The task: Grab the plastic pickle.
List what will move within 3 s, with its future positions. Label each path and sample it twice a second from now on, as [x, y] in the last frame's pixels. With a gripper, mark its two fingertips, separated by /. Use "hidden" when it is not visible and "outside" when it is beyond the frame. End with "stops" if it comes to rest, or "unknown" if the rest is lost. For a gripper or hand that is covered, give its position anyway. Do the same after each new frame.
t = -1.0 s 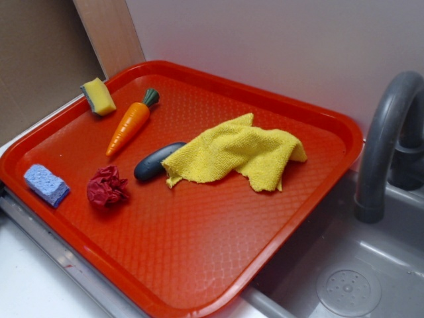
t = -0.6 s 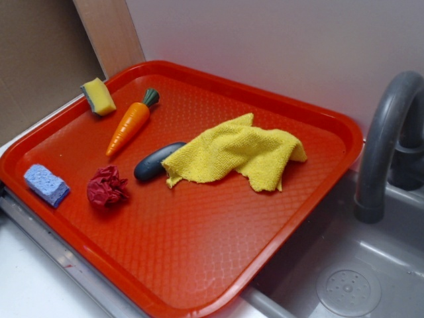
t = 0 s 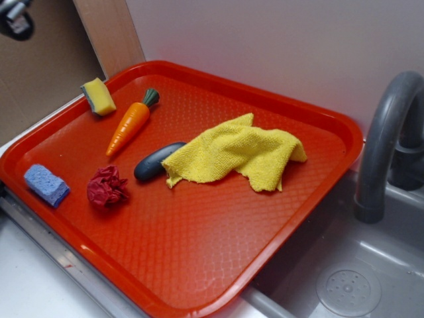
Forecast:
dark green plastic pickle: [160, 161] [160, 161] [160, 161] [137, 136] [98, 94] [59, 52] [36, 26]
crumpled red paper: [107, 187] [107, 187] [107, 187] [106, 189] [103, 190] [100, 192] [99, 193]
robot's right gripper: [1, 25]/[28, 37] [111, 72]/[133, 97] [147, 138]/[164, 166] [156, 163]/[173, 194] [157, 170]/[170, 194] [98, 105]/[116, 118] outside

